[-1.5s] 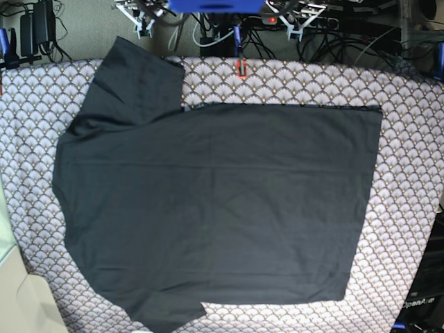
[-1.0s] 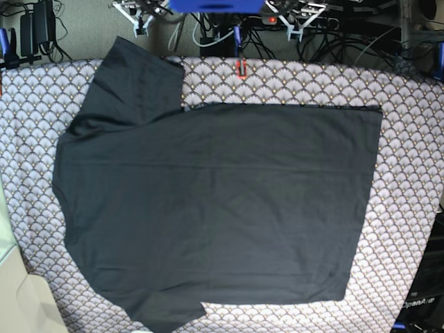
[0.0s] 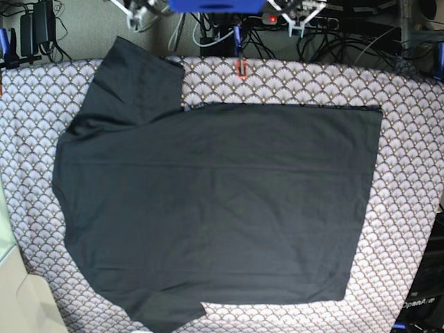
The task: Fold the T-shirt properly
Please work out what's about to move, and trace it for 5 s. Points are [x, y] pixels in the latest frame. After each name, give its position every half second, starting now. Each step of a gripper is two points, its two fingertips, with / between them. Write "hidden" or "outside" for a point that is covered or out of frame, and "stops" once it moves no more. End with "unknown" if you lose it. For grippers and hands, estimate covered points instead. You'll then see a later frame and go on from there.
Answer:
robot's left gripper: [289, 6]/[289, 6] outside outside outside [366, 25]/[366, 25] [394, 75]/[381, 72] [409, 104]/[397, 103] [409, 112]/[397, 112] [409, 112]/[397, 112] [410, 112]/[398, 112] [417, 121]/[405, 121]
robot's right gripper: [144, 5]/[143, 5] outside outside [114, 31]/[112, 31] [139, 60]/[137, 60] [122, 72]/[109, 74] [111, 86]/[97, 87] [99, 83]/[87, 81] [120, 75]/[109, 73] [120, 66]/[113, 65] [119, 63]/[118, 63]

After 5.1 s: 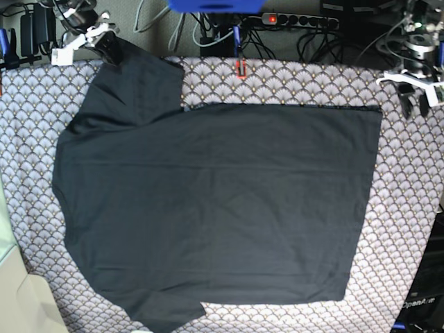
dark grey T-shirt: [207, 196] [207, 196] [207, 196] [207, 196] [207, 197] [207, 204] [207, 224] [207, 234] [206, 239] stops
robot's left gripper: [419, 115]/[403, 118] [394, 116]/[370, 121] [386, 114]/[364, 122] [380, 123]/[359, 132] [366, 125]/[365, 125] [370, 148]/[369, 148] [370, 196]/[369, 197] [369, 228]/[368, 229] [361, 241]/[360, 242] [363, 238]/[362, 238] [369, 239]/[368, 240]
robot's right gripper: [119, 63]/[118, 63] [117, 65]/[117, 65] [119, 68]/[118, 68] [120, 73]/[119, 73] [118, 75]/[118, 76] [98, 119]/[97, 119] [77, 186]/[76, 186] [82, 229]/[81, 229] [99, 243]/[98, 243] [94, 254]/[93, 253] [100, 262]/[99, 262]

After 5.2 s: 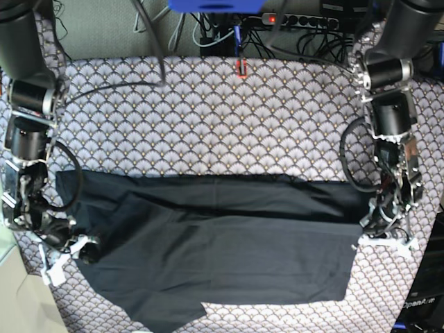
robot's left gripper: [370, 240]/[367, 242] [374, 227]/[361, 238] [377, 196]/[362, 206] [383, 178]/[370, 189] [383, 183]/[371, 194] [382, 182]/[370, 192] [389, 178]/[375, 190] [389, 191]/[375, 204] [371, 188]/[356, 200] [364, 192]/[363, 192] [366, 182]/[365, 183]
robot's right gripper: [97, 260]/[96, 260] [95, 249]/[83, 247] [71, 196]/[59, 194] [84, 179]/[71, 180] [81, 182]/[68, 182] [73, 182]/[60, 181] [72, 178]/[60, 176] [77, 179]/[74, 178] [79, 178]/[75, 177] [78, 178]/[76, 178] [74, 162]/[72, 162]

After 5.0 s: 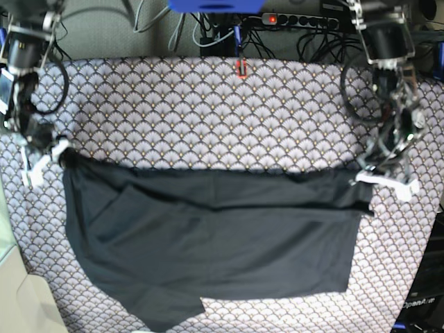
dark grey T-shirt: [206, 233] [207, 198] [205, 177] [204, 171] [200, 168] [195, 164] [191, 162] stops
robot's left gripper: [366, 182]/[365, 183] [388, 149]/[387, 149] [381, 112]/[380, 113] [381, 110]/[380, 111] [387, 107]/[376, 113] [391, 106]/[373, 116] [394, 111]/[376, 121] [395, 112]/[377, 122] [397, 127]/[378, 138] [394, 146]/[375, 158] [390, 125]/[371, 136]
robot's right gripper: [74, 162]/[72, 162] [65, 123]/[63, 123] [54, 103]/[52, 104] [57, 96]/[55, 96] [59, 95]/[52, 96] [36, 85]/[20, 85] [41, 86]/[25, 84] [38, 89]/[23, 86] [16, 110]/[0, 106] [55, 203]/[40, 201] [73, 220]/[59, 217]

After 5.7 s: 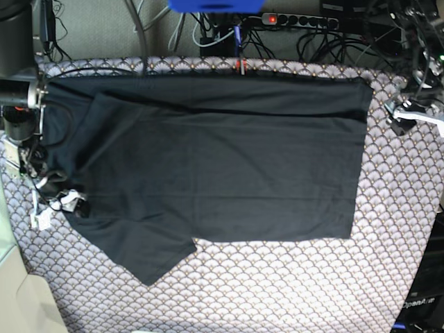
robot's left gripper: [413, 121]/[395, 134] [415, 136]/[398, 150] [414, 143]/[397, 157] [412, 132]/[395, 146] [411, 130]/[394, 144] [406, 120]/[389, 134] [404, 116]/[387, 130] [404, 117]/[387, 131] [409, 151]/[393, 166] [386, 176]/[371, 191] [372, 200]/[356, 214]
robot's right gripper: [90, 215]/[76, 211] [77, 204]/[76, 204] [65, 210]/[64, 210] [66, 222]/[53, 219] [50, 223]/[39, 218] [57, 205]/[45, 201] [63, 198]/[51, 195] [70, 199]/[61, 196] [68, 199]/[65, 198] [63, 202]/[61, 202] [64, 205]/[62, 205]

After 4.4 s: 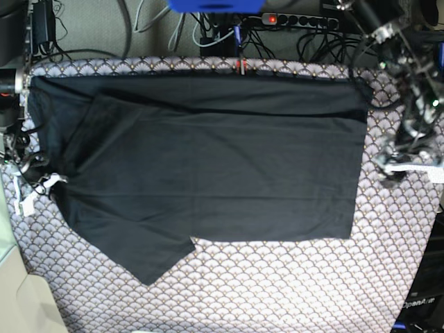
dark grey T-shirt: [191, 162] [191, 162] [191, 162] [191, 162] [191, 162] [191, 162] [190, 161] [189, 155] [188, 152] stops
robot's left gripper: [396, 171]/[381, 187] [370, 197]/[354, 211] [360, 216]/[339, 223] [360, 220]/[340, 226] [354, 221]/[334, 227] [344, 219]/[343, 219] [326, 213]/[325, 213] [351, 202]/[350, 202] [357, 189]/[356, 190] [363, 192]/[362, 193] [362, 192]/[361, 193]
robot's right gripper: [63, 200]/[61, 199] [64, 205]/[62, 205] [65, 205]/[62, 205] [65, 205]/[62, 205] [65, 205]/[62, 205] [68, 205]/[65, 205] [59, 212]/[57, 212] [51, 185]/[48, 185] [42, 177]/[39, 178] [33, 171]/[31, 172] [31, 199]/[19, 201]

